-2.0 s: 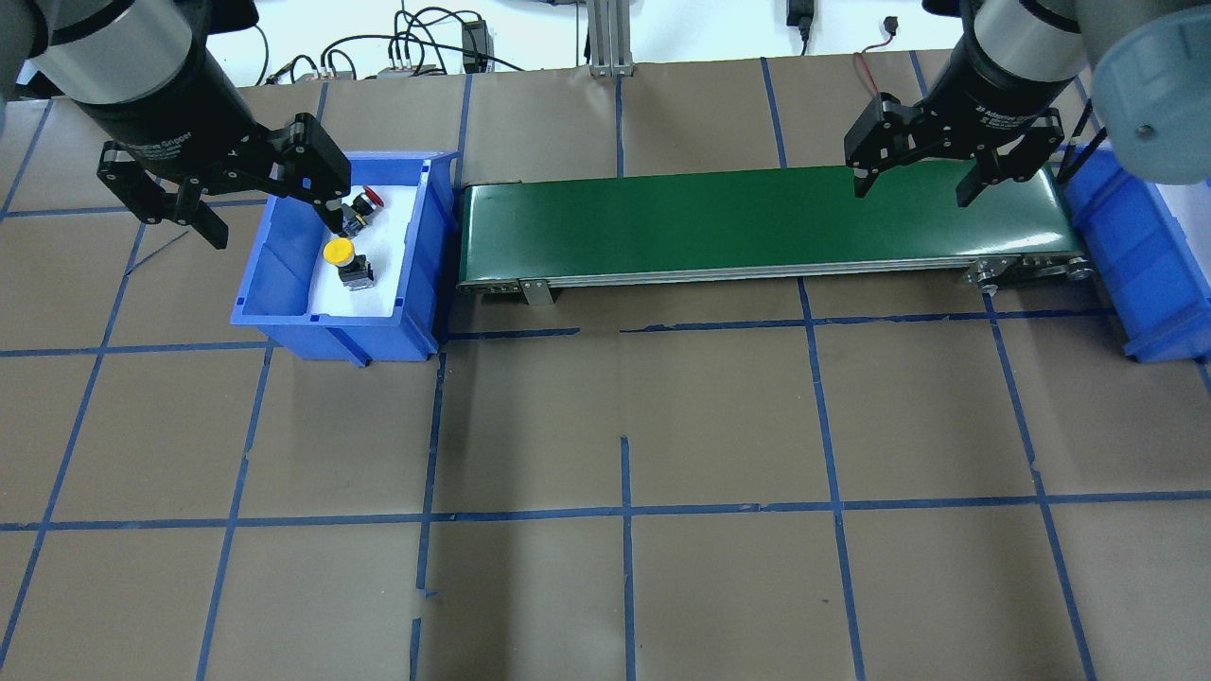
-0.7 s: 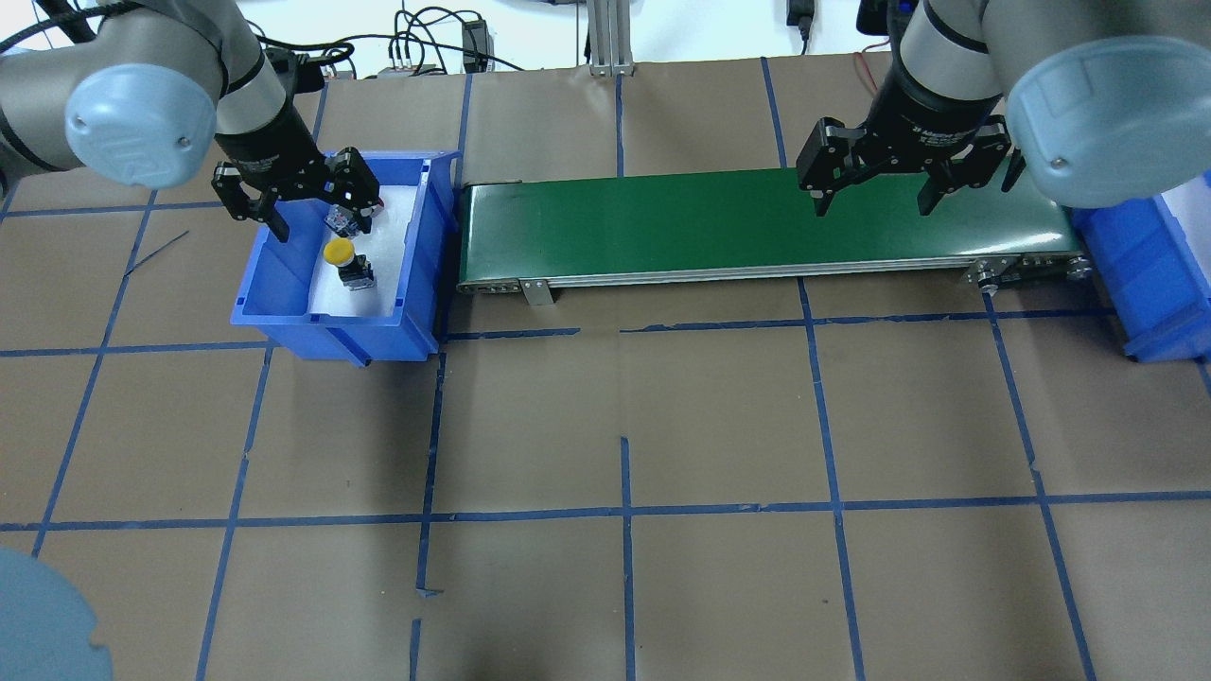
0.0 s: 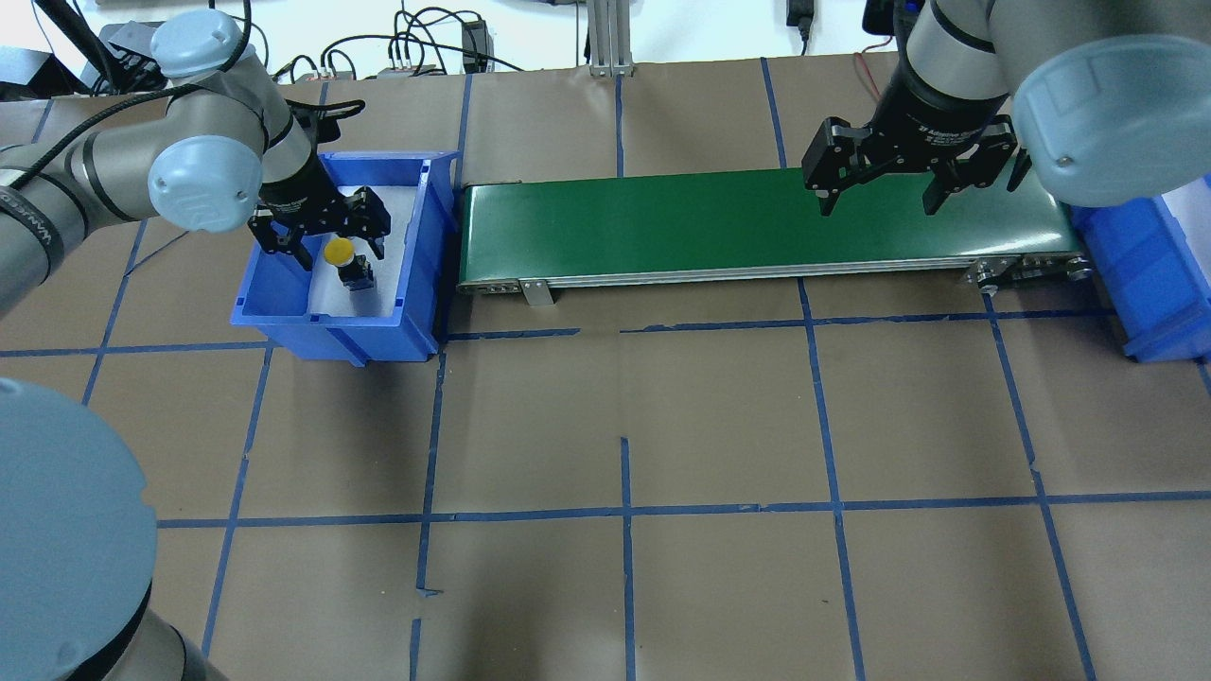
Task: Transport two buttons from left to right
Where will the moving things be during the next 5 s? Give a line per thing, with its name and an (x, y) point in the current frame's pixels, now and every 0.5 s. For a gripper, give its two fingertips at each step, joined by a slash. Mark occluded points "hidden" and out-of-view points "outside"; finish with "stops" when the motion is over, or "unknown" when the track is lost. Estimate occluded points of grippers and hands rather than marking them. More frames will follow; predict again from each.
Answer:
yellow push button: (348, 263) (347, 261) (335, 250) (335, 215) (412, 171) (516, 192) (524, 208) (529, 217) (538, 216) (548, 215) (557, 214)
robot's left gripper: (312, 264)/(377, 254) (326, 263)/(376, 254) (322, 248)/(352, 243) (316, 210)/(348, 205) (398, 169)/(430, 161) (501, 190)/(531, 180) (509, 207)/(538, 199) (505, 211)/(543, 200) (435, 172)/(503, 151) (375, 160)/(443, 151) (338, 164)/(400, 182)
robot's right gripper: (827, 207)/(923, 207) (829, 206)/(925, 206) (836, 200)/(931, 201) (851, 187)/(946, 191) (842, 182)/(936, 187) (840, 183)/(933, 189) (840, 186)/(933, 192) stops

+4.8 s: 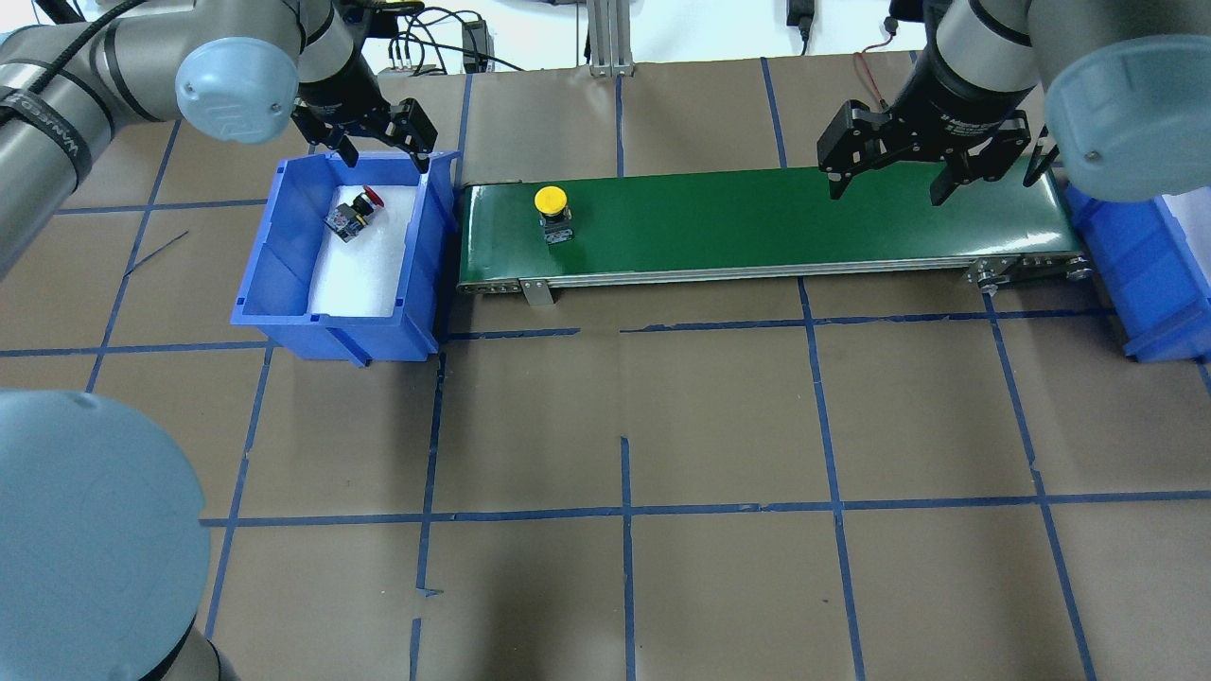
yellow push button: (552, 214) (563, 214) (573, 214) (584, 212) (595, 212) (606, 212) (617, 212) (627, 210) (639, 210) (650, 210) (661, 209)
red push button: (354, 212) (354, 212) (354, 212) (354, 212) (354, 212) (346, 203) (346, 195) (384, 196) (463, 212) (497, 223) (502, 225)
robot's left gripper: (355, 161)/(421, 167) (330, 173)/(385, 198) (331, 184)/(375, 214) (342, 177)/(383, 210) (349, 187)/(386, 218) (353, 195)/(369, 208) (334, 177)/(353, 186) (377, 177)/(402, 181) (462, 201)/(487, 197) (488, 215)/(511, 211) (490, 215)/(513, 211)

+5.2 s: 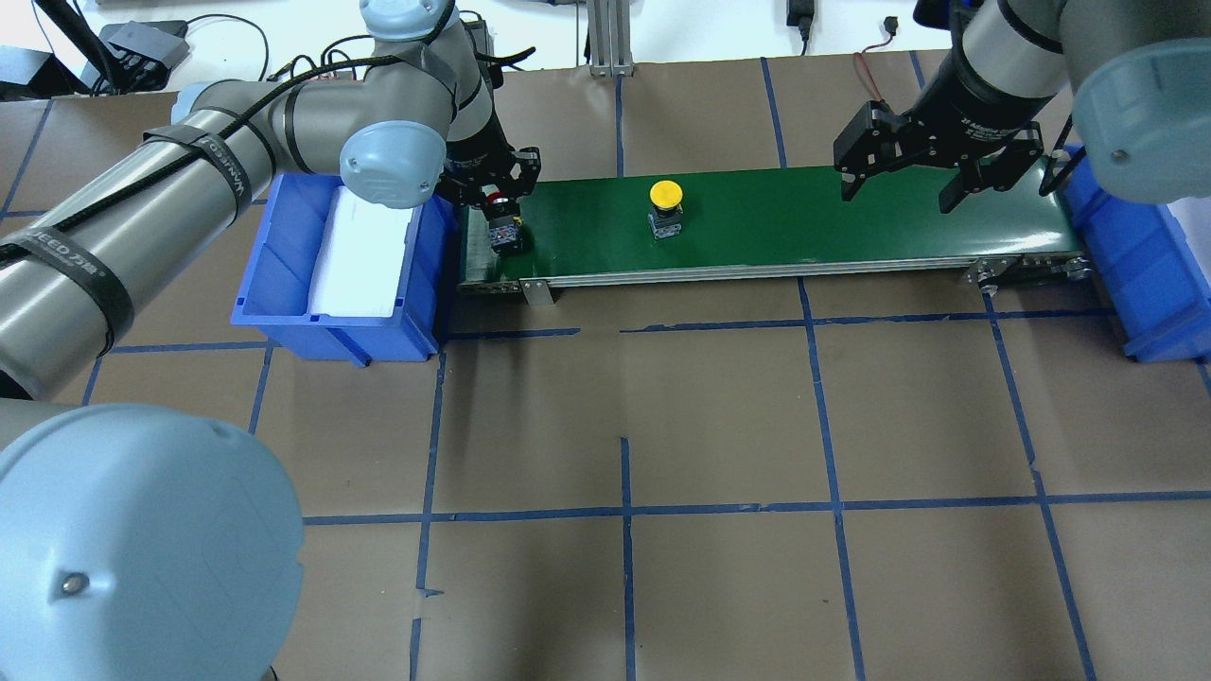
yellow push button: (666, 208) (677, 208) (687, 207) (697, 206) (709, 206) (720, 206) (731, 206) (742, 204) (753, 204) (764, 204) (774, 203)
red push button: (503, 225) (512, 227) (522, 226) (532, 225) (543, 225) (553, 225) (565, 223) (574, 223) (584, 222) (593, 221) (603, 221)
robot's left gripper: (492, 214)/(514, 209) (483, 210)/(520, 205) (432, 183)/(503, 173) (332, 197)/(421, 185) (222, 238)/(327, 226) (224, 254)/(329, 243) (241, 257)/(348, 249) (202, 234)/(313, 231) (228, 259)/(332, 253) (243, 262)/(345, 254) (242, 255)/(346, 245)
robot's right gripper: (848, 193)/(938, 205) (844, 193)/(933, 205) (842, 193)/(931, 205) (829, 162)/(919, 176) (779, 148)/(866, 158) (762, 161)/(844, 169) (755, 182)/(830, 189) (756, 183)/(830, 189) (753, 178)/(826, 184) (755, 175)/(827, 180) (766, 188)/(837, 190)

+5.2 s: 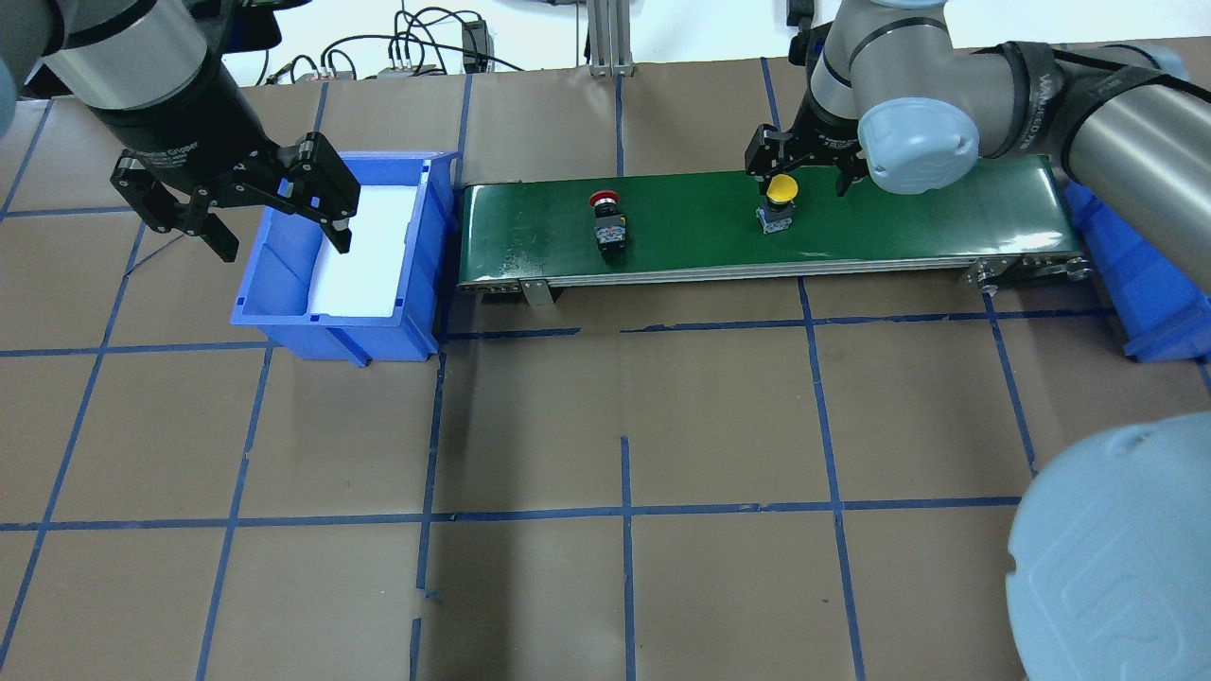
yellow push button: (778, 202) (788, 202) (798, 202) (845, 172) (1083, 151) hidden hidden hidden (1205, 235) stops
red push button: (607, 221) (619, 220) (630, 219) (640, 219) (649, 219) (660, 218) (670, 218) (680, 217) (690, 216) (701, 216) (711, 216)
robot's right gripper: (767, 188)/(837, 190) (765, 187)/(834, 189) (775, 190)/(822, 191) (818, 167)/(850, 166) (1059, 124)/(1095, 121) outside outside outside (1204, 221)/outside (1209, 227)/outside (1201, 228)/outside

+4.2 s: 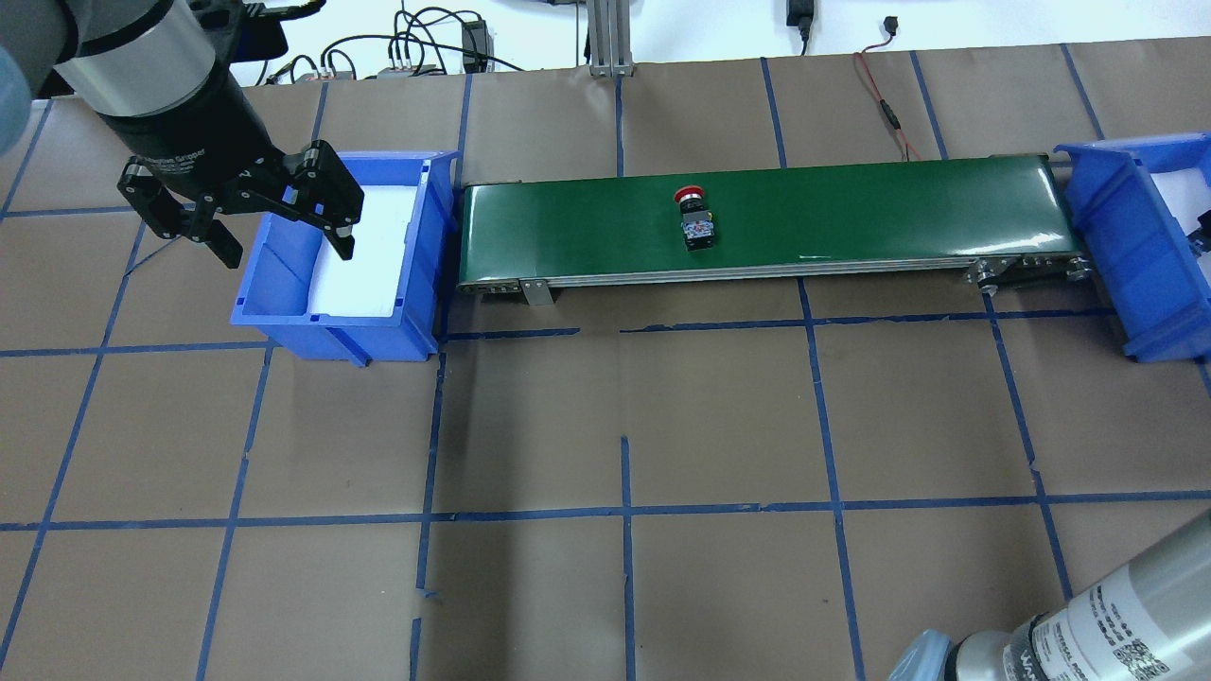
red push button: (694, 216) (705, 216) (715, 216) (726, 215) (736, 214) (746, 214) (755, 214) (766, 214) (777, 213) (788, 212) (798, 212)
robot's right gripper: (1209, 222)/outside (1205, 229)/outside (1203, 223)/outside (1196, 143)/outside (1014, 115)/(1086, 94) (861, 158)/(937, 150) (823, 197)/(897, 196) (814, 196)/(886, 197) (798, 197)/(868, 197) (791, 199)/(858, 199) (784, 205)/(850, 205)

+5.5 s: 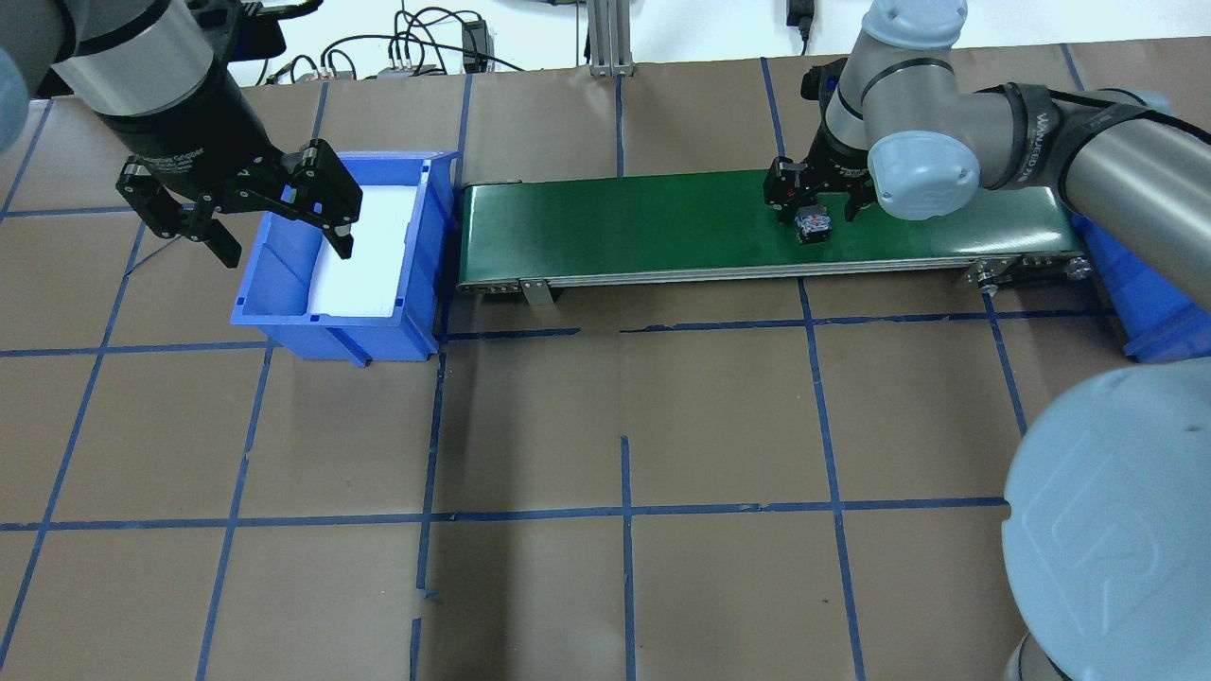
red push button: (810, 212) (815, 205) (867, 162) (1092, 123) hidden hidden hidden (1209, 182) (1209, 186) stops
robot's right gripper: (783, 215)/(847, 215) (800, 218)/(835, 218) (852, 170)/(885, 168) (1098, 138)/(1133, 132) outside outside outside outside outside outside outside

